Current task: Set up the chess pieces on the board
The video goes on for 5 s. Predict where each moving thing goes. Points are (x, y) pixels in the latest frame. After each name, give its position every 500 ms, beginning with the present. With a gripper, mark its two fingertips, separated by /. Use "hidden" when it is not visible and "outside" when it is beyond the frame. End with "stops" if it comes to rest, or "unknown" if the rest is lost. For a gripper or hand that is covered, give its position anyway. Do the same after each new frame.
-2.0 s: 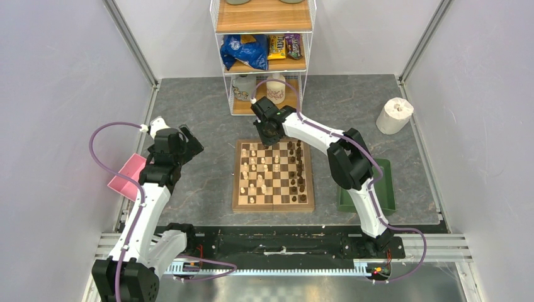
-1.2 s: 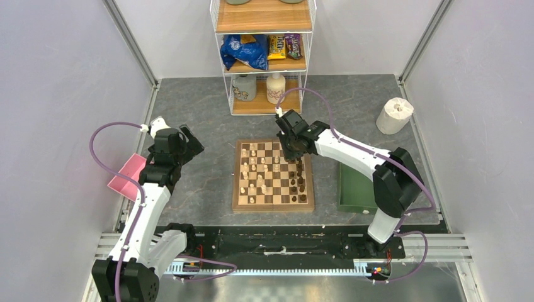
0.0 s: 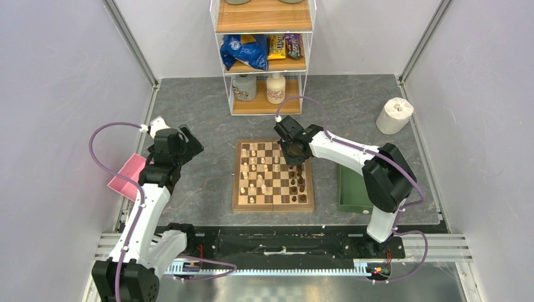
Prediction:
robot's left gripper: (177, 155)/(197, 142) (177, 155)/(197, 142) (177, 155)/(197, 142) (177, 155)/(198, 142) (180, 152)/(200, 139) (185, 146)/(206, 135) (212, 153)/(234, 149) (209, 150)/(230, 145) (203, 147)/(226, 142) stops
robot's right gripper: (291, 165)/(292, 164) (292, 165)/(293, 165) (290, 166)/(294, 165) (287, 162)/(293, 160) (279, 156)/(290, 152) (268, 152)/(281, 148) (267, 145)/(279, 143) (271, 152)/(279, 151) (273, 156)/(281, 155) (275, 159)/(280, 158) (276, 153)/(277, 153)

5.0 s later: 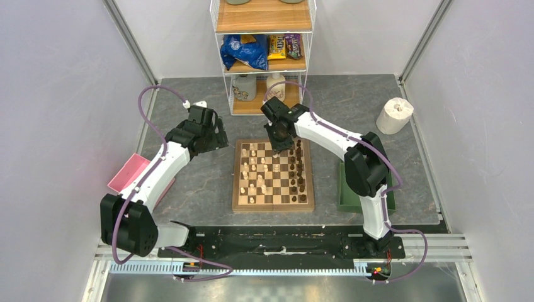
white chess piece: (276, 154) (269, 145) (266, 147) (267, 148) (268, 150) (262, 152) (251, 155) (245, 156) stops
robot's left gripper: (202, 147)/(224, 142) (200, 148)/(222, 142) (199, 149)/(221, 143) (199, 149)/(221, 143) (200, 149)/(222, 144) (195, 150)/(217, 143) (189, 151)/(211, 142) stops
robot's right gripper: (276, 153)/(277, 152) (268, 143)/(269, 143) (265, 146)/(266, 146) (271, 147)/(272, 147) (276, 149)/(277, 149) (254, 144)/(255, 144) (247, 154)/(248, 153) (245, 154)/(246, 154) (246, 155)/(246, 155) (245, 157)/(246, 156) (242, 158)/(247, 156)

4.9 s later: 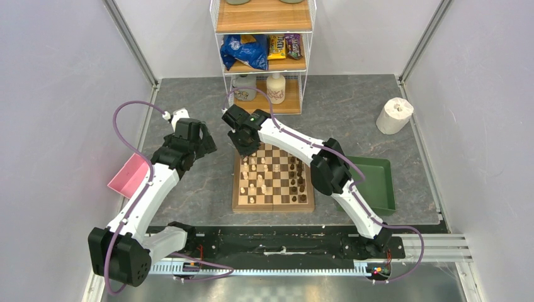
white chess pawn: (245, 166) (245, 166) (245, 166) (245, 166) (245, 166) (247, 168) (249, 170) (251, 173) stops
robot's right gripper: (243, 158)/(247, 156) (241, 155)/(247, 152) (243, 162)/(248, 159) (243, 164)/(248, 162) (243, 165)/(248, 163) (246, 164)/(247, 164) (250, 159)/(250, 159) (251, 169)/(252, 169) stops

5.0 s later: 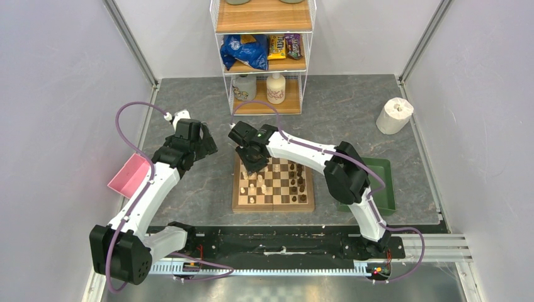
robot's right gripper: (251, 173)/(255, 171) (241, 168)/(250, 164) (241, 174)/(249, 170) (243, 174)/(248, 171) (242, 172)/(244, 171) (242, 171)/(244, 171) (240, 168)/(241, 167) (242, 170)/(243, 169) (241, 171)/(244, 169) (240, 165)/(248, 162) (260, 180)/(269, 177)

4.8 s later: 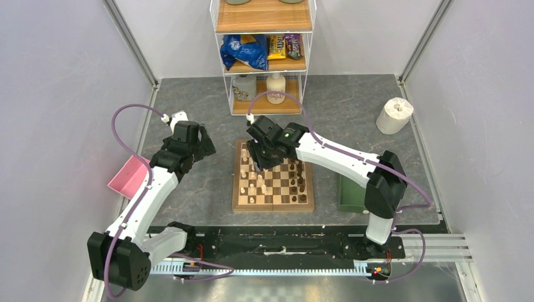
tall white chess piece: (264, 189) (264, 189) (260, 181) (255, 172) (250, 165) (246, 160) (245, 161) (244, 164) stops
robot's right gripper: (256, 171)/(266, 167) (260, 186)/(267, 183) (262, 189)/(266, 187) (259, 173)/(260, 173) (250, 154)/(251, 153) (245, 156)/(246, 155) (244, 160)/(245, 160) (244, 163)/(245, 163) (244, 165)/(245, 165) (242, 166)/(247, 163) (241, 152)/(249, 149)

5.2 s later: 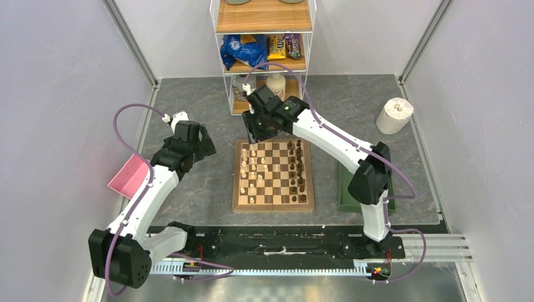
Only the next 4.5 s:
short white chess piece: (266, 168) (266, 168) (266, 168) (266, 168) (266, 168) (266, 168) (264, 165) (255, 153) (247, 143) (243, 144)
robot's right gripper: (251, 141)/(259, 138) (263, 153)/(271, 150) (263, 164)/(269, 161) (263, 167)/(269, 164) (264, 168)/(268, 166) (266, 167)/(267, 167) (264, 165)/(266, 165) (254, 145)/(255, 144) (247, 141)/(248, 140) (243, 140)/(244, 140)

